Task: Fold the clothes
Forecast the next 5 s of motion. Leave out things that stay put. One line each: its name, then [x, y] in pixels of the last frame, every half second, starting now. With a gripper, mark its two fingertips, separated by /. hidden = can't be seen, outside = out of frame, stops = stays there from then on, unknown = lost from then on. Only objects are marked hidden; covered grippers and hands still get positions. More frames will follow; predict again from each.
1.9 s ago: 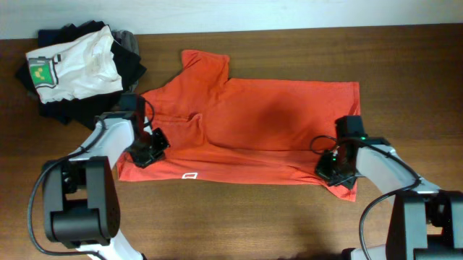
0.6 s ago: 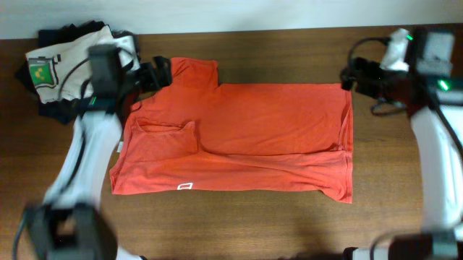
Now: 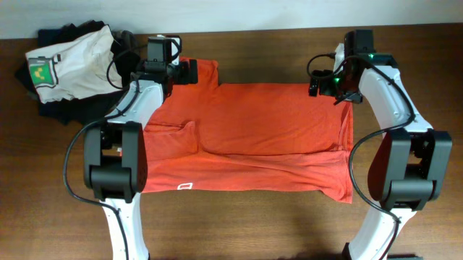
red T-shirt with white lettering: [235, 135] [235, 135] [235, 135] [235, 135] [235, 135] [239, 131] [237, 144] [235, 157] [237, 166] stops
robot's left gripper: [165, 65]/[195, 66] [174, 73]/[188, 73] [179, 76]/[184, 77] [179, 80]/[184, 80] [179, 80]/[184, 80] [173, 62]/[173, 62] [147, 104]/[147, 104] [151, 121]/[151, 121] [151, 152]/[151, 152] [131, 170]/[165, 165] [188, 144]/[188, 144]
robot's right gripper: [310, 90]/[340, 95] [310, 91]/[341, 96] [332, 78]/[364, 85] [328, 87]/[357, 92] [342, 91]/[343, 91] [360, 91]/[360, 91] [367, 111]/[367, 111] [367, 132]/[367, 132] [368, 148]/[369, 148] [349, 150]/[384, 165] [332, 145]/[333, 145]

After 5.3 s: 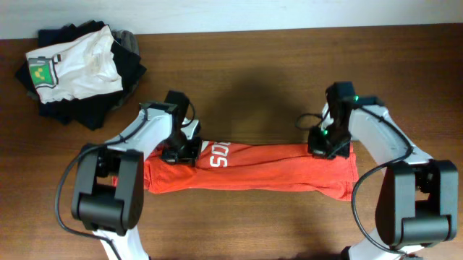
red T-shirt with white lettering: [236, 166] [223, 165] [213, 167] [204, 169] [212, 169] [248, 164] [229, 166] [216, 167] [215, 167] [215, 167] [211, 167]
robot's left gripper: [193, 164]/[193, 164] [160, 164]/[160, 164] [110, 151]/[128, 144] [105, 161]/[140, 147] [106, 162]/[141, 147] [111, 160]/[145, 146] [116, 163]/[148, 149] stops
robot's right gripper: [314, 159]/[314, 159] [323, 167]/[323, 167] [334, 128]/[367, 140] [305, 160]/[331, 173] [303, 179]/[304, 179] [352, 149]/[352, 149] [296, 149]/[297, 149] [256, 155]/[257, 155] [232, 169]/[266, 166] [280, 158]/[280, 158] [232, 180]/[235, 179]

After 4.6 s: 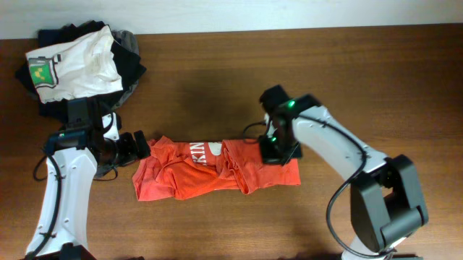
red T-shirt with white lettering: [215, 167] [210, 167] [208, 168] [208, 168] [238, 167] [245, 167] [238, 169] [221, 169] [199, 164] [219, 168] [224, 168]
robot's left gripper: [116, 164]/[149, 150] [116, 164]/[149, 150] [116, 164]/[149, 150] [116, 164]/[149, 150] [121, 164]/[153, 150] [155, 163]/[178, 152] [189, 165]/[201, 161] [158, 168]/[159, 168] [167, 143]/[167, 143] [226, 158]/[230, 158] [225, 159]/[246, 159]
robot's right gripper: [268, 165]/[268, 165] [225, 180]/[226, 179] [251, 169]/[257, 168] [273, 169]/[275, 169] [303, 160]/[322, 163] [318, 117]/[353, 127] [331, 117]/[365, 129] stops

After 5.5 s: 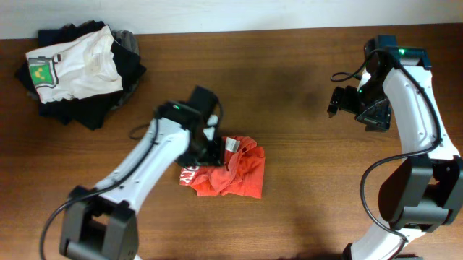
red T-shirt with white lettering: [224, 167] [224, 167] [224, 167] [224, 167] [224, 167] [224, 167] [224, 167] [225, 166] [228, 166] [234, 168] [235, 168]
robot's left gripper: [202, 164]/[223, 164] [241, 183]/[260, 187] [261, 195]/[276, 201] [242, 160]/[262, 166] [240, 160]/[259, 165] [237, 149]/[256, 156] [240, 145]/[254, 151] [242, 152]/[249, 155] [257, 149]/[257, 149] [249, 174]/[275, 186] [236, 168]/[257, 177]

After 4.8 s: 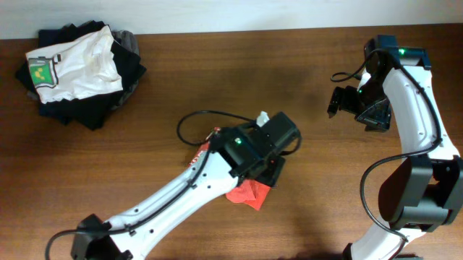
red T-shirt with white lettering: [234, 168] [235, 168] [237, 169] [242, 170] [250, 171] [252, 172] [252, 172] [255, 174] [215, 126] [167, 75] [132, 45]
robot's left gripper: [241, 157]/[269, 169] [257, 197]/[269, 202] [263, 193]/[275, 199] [262, 162]/[265, 163] [268, 172]/[281, 177] [187, 124]/[220, 125] [210, 146]/[227, 142] [237, 156]/[238, 156] [193, 112]/[193, 112] [152, 66]/[153, 66] [116, 35]/[117, 34]

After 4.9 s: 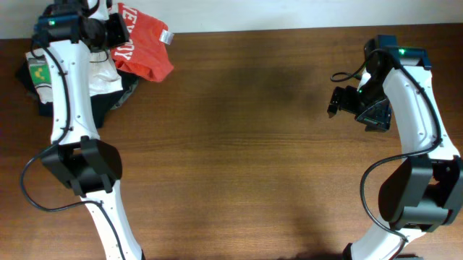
red T-shirt with white lettering: [140, 45] [100, 45] [88, 55] [78, 63] [77, 64] [77, 64] stops
robot's left gripper: [125, 34]/[126, 33] [76, 40]/[77, 40] [50, 53]/[54, 50] [28, 81]/[59, 63] [46, 63]/[46, 63] [70, 82]/[78, 74] [35, 82]/[68, 52] [133, 150]/[176, 149] [135, 164]/[178, 164] [139, 149]/[180, 157] [121, 175]/[161, 178]

